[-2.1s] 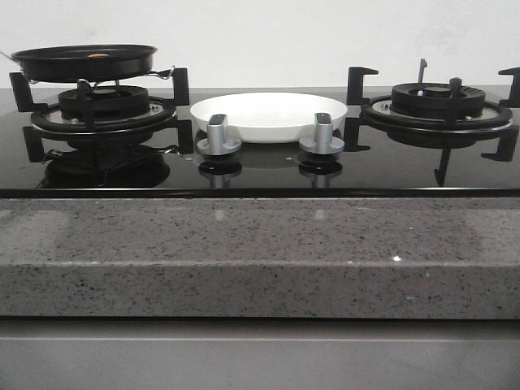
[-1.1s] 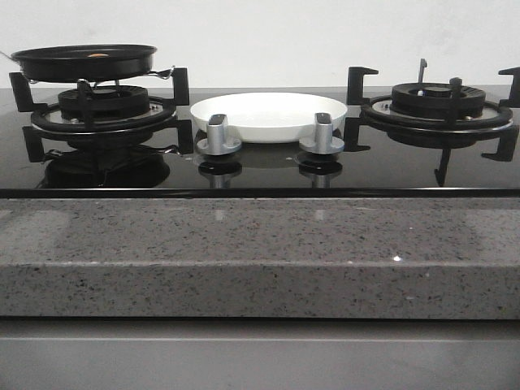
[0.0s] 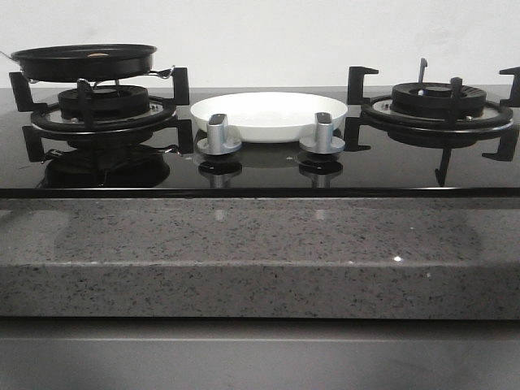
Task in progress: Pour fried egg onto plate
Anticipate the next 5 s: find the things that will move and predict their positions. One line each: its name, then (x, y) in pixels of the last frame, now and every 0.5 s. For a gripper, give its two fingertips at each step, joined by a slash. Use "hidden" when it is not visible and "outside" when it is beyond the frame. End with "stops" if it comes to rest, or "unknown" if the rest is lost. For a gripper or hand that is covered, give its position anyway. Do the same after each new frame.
right gripper: outside outside outside outside outside outside (368, 42)/(411, 42) (339, 75)/(378, 82) (321, 99)/(356, 109) (324, 108)/(347, 114) (330, 111)/(342, 115)

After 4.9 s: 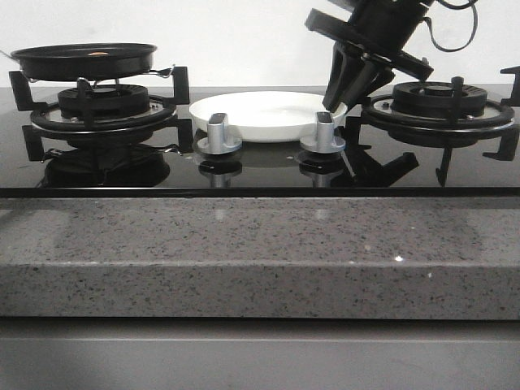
white plate: (268, 115) (267, 115) (267, 100) (255, 38) hidden (263, 43) (263, 120) stops
right gripper: (330, 110)/(342, 114) (330, 114)/(342, 118) (331, 104)/(340, 102) (321, 45)/(331, 43) outside (365, 35)/(377, 34) (354, 108)/(366, 106) stops

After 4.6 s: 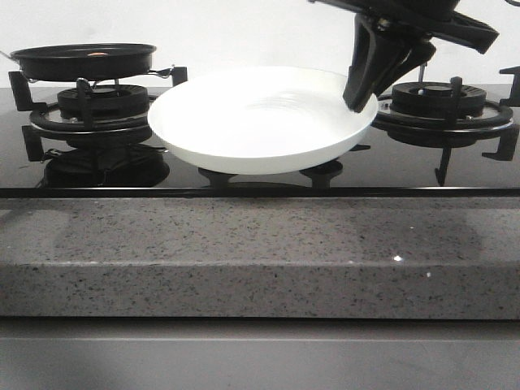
black frying pan: (84, 63) (84, 63) (84, 63) (84, 63) (84, 63) (84, 62) (86, 59) (86, 51) (86, 16) (105, 0) (161, 20)
fried egg: (92, 62) (92, 62) (92, 62) (92, 62) (92, 62) (92, 62) hidden (92, 51) (86, 19) hidden (159, 32)
left gripper: outside outside outside (10, 32)/(0, 55) (12, 19)/(0, 48) (6, 12)/(0, 42) outside outside outside outside outside

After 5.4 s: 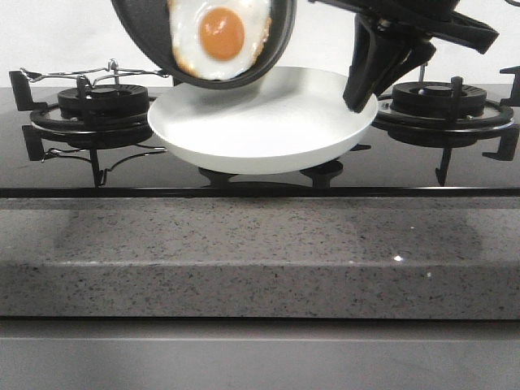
black frying pan: (203, 10) (222, 0) (163, 0) (70, 2) (85, 37) (86, 57) (86, 62) (89, 62) stops
fried egg: (220, 31) (269, 106) (278, 111) stops

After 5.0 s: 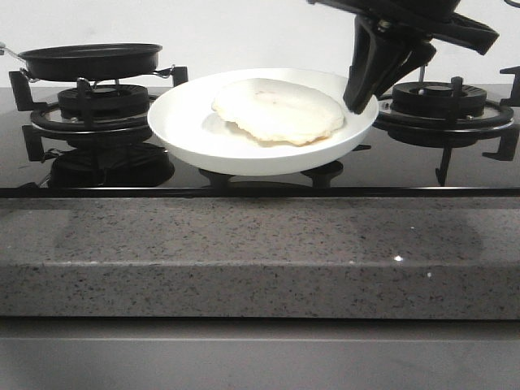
white plate: (263, 122) (263, 113) (279, 64) (270, 92) (264, 114) stops
fried egg: (278, 111) (278, 104) (290, 57) (280, 86) (272, 108) stops
right gripper: (354, 110)/(366, 108) (353, 98)/(365, 96) (354, 57)/(364, 55) (340, 87)/(351, 87) (329, 110)/(341, 113) outside outside outside outside outside outside

